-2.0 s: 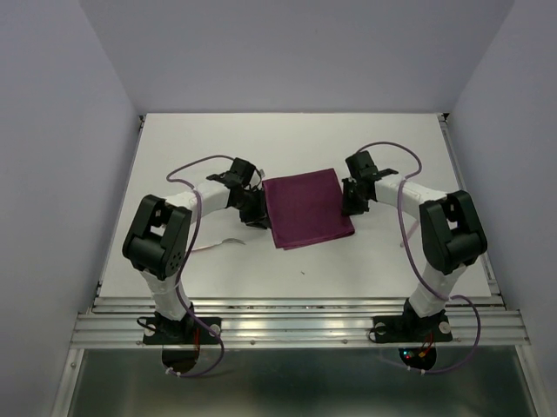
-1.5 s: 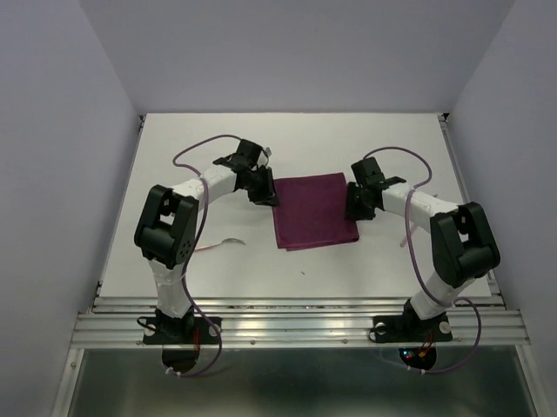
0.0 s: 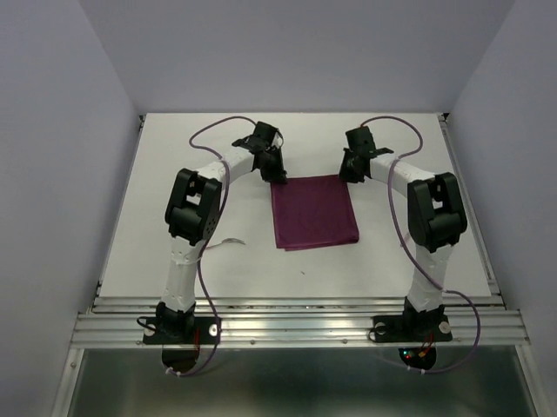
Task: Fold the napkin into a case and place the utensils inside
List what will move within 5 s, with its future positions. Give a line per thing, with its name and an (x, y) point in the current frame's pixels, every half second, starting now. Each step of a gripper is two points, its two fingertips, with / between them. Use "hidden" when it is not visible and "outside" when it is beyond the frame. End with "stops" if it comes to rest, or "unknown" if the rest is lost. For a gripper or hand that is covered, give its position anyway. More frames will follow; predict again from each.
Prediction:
robot's left gripper: (286, 182)/(286, 182) (281, 183)/(281, 183) (274, 187)/(274, 187) (273, 191)/(273, 191) (275, 181)/(275, 181) (275, 182)/(275, 182) (266, 174)/(274, 172) (210, 157)/(223, 152) (207, 173)/(219, 168) (210, 177)/(222, 172) (211, 176)/(222, 171)
robot's right gripper: (344, 179)/(344, 179) (349, 185)/(349, 185) (351, 226)/(351, 226) (352, 230)/(352, 230) (352, 232)/(352, 232) (351, 232)/(351, 232) (332, 214)/(337, 214) (284, 232)/(295, 228) (279, 231)/(290, 227) (273, 241)/(281, 237) (276, 242)/(279, 241)

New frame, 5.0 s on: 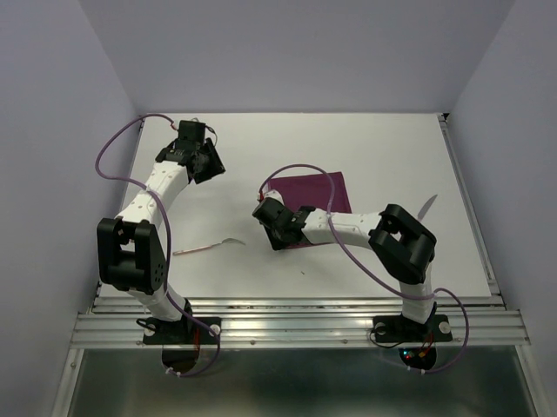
robot's left gripper: (211, 176)/(222, 172) (212, 179)/(223, 174) (213, 179)/(224, 174) (213, 179)/(224, 174) (214, 179)/(225, 174) (215, 179)/(226, 174) (216, 180)/(227, 175) (217, 181)/(228, 177) (220, 182)/(231, 178) (235, 178)/(246, 175) (259, 173)/(266, 171)
robot's right gripper: (277, 242)/(278, 241) (276, 242)/(279, 240) (277, 241)/(279, 240) (278, 240)/(279, 240) (279, 233)/(279, 233) (304, 191)/(304, 191) (326, 176)/(326, 176) (330, 174)/(330, 174) (331, 172)/(331, 172) (335, 173)/(335, 173) (333, 173)/(343, 174)

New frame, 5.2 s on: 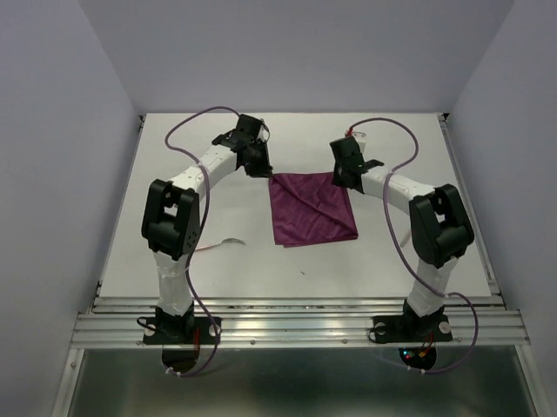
purple cloth napkin: (312, 209) (312, 209) (312, 209) (312, 209) (311, 209) (311, 208) (311, 208) (310, 208) (299, 208) (292, 208) (292, 208)
robot's left gripper: (269, 175)/(271, 175) (285, 172)/(285, 172) (283, 183)/(283, 183) (280, 169)/(280, 169) (273, 179)/(273, 179) (272, 178)/(272, 178) (272, 166)/(272, 166) (273, 166)/(273, 166) (279, 169)/(279, 169) (302, 167)/(303, 167) (308, 215)/(308, 215)
robot's right gripper: (340, 179)/(346, 180) (348, 210)/(348, 210) (349, 227)/(349, 227) (345, 213)/(345, 213) (345, 223)/(345, 223) (352, 209)/(352, 209) (352, 226)/(352, 226) (357, 219)/(357, 219) (331, 230)/(331, 230) (355, 209)/(358, 211) (341, 203)/(346, 206)

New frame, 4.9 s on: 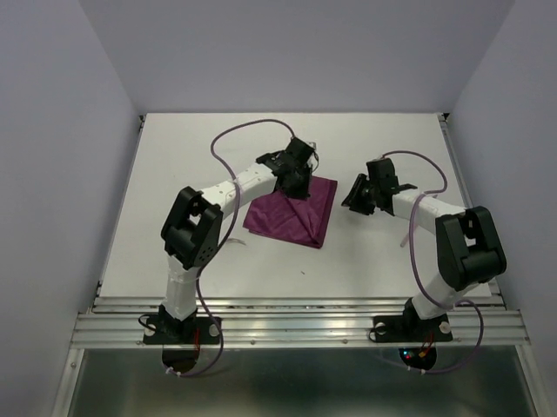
robot's left gripper: (306, 199)/(306, 199) (322, 231)/(322, 231) (322, 235)/(322, 235) (320, 226)/(320, 226) (315, 233)/(315, 233) (318, 238)/(318, 238) (316, 219)/(316, 219) (314, 216)/(314, 216) (310, 215)/(316, 216) (314, 228)/(325, 236) (319, 238)/(332, 249)
robot's right gripper: (342, 204)/(347, 207) (344, 208)/(348, 211) (346, 208)/(350, 210) (346, 208)/(350, 211) (346, 208)/(350, 211) (342, 208)/(350, 213) (330, 193)/(341, 199) (323, 186)/(331, 189) (331, 191)/(331, 191) (345, 207)/(345, 207) (347, 206)/(347, 206)

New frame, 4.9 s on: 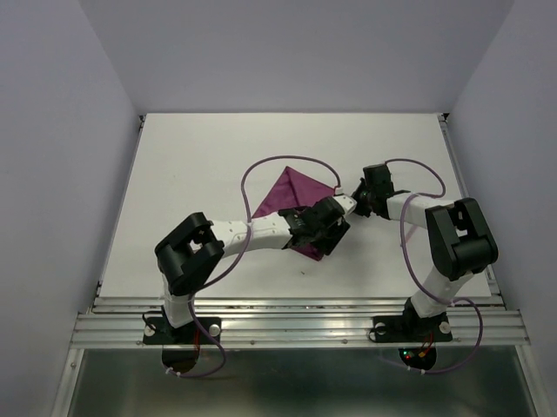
purple cloth napkin: (299, 213) (300, 212) (300, 212) (300, 212) (300, 212) (304, 210) (305, 208) (308, 211) (310, 211) (313, 212) (332, 208)
robot's left gripper: (317, 233)/(332, 245) (321, 249)/(329, 257) (320, 244)/(326, 249) (316, 238)/(329, 251) (319, 244)/(327, 251) (324, 243)/(324, 243) (324, 245)/(324, 245) (327, 242)/(327, 242) (327, 241)/(327, 241) (330, 239)/(330, 239) (350, 208)/(350, 208)
robot's right gripper: (347, 206)/(347, 206) (347, 206)/(347, 206) (347, 206)/(347, 206) (347, 206)/(347, 206) (347, 206)/(347, 206) (351, 208)/(351, 208) (348, 202)/(363, 213) (342, 208)/(354, 217) (341, 211)/(345, 215) (349, 206)/(349, 206) (363, 169)/(363, 169)

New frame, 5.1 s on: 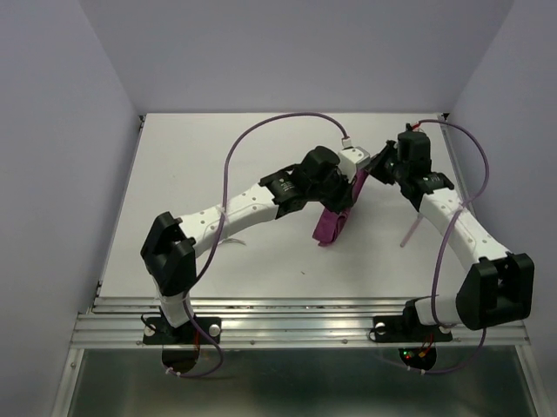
purple cloth napkin: (337, 207) (366, 207) (392, 214) (369, 215) (352, 209) (371, 211) (397, 218) (355, 218) (333, 199) (326, 200) (319, 205)
robot's left gripper: (353, 204)/(353, 204) (369, 209)/(369, 209) (392, 225)/(392, 225) (368, 221)/(368, 221) (336, 201)/(336, 201) (355, 198)/(355, 198) (388, 228)/(388, 228) (334, 207)/(334, 207) (308, 190)/(308, 190) (300, 205)/(300, 205) (294, 215)/(294, 215)
robot's right gripper: (367, 165)/(367, 165) (393, 168)/(393, 168) (419, 175)/(419, 175) (388, 176)/(388, 176) (354, 167)/(354, 167) (377, 148)/(377, 148) (416, 176)/(416, 176) (350, 174)/(350, 174) (314, 158)/(314, 158) (304, 168)/(304, 168) (295, 178)/(295, 178)

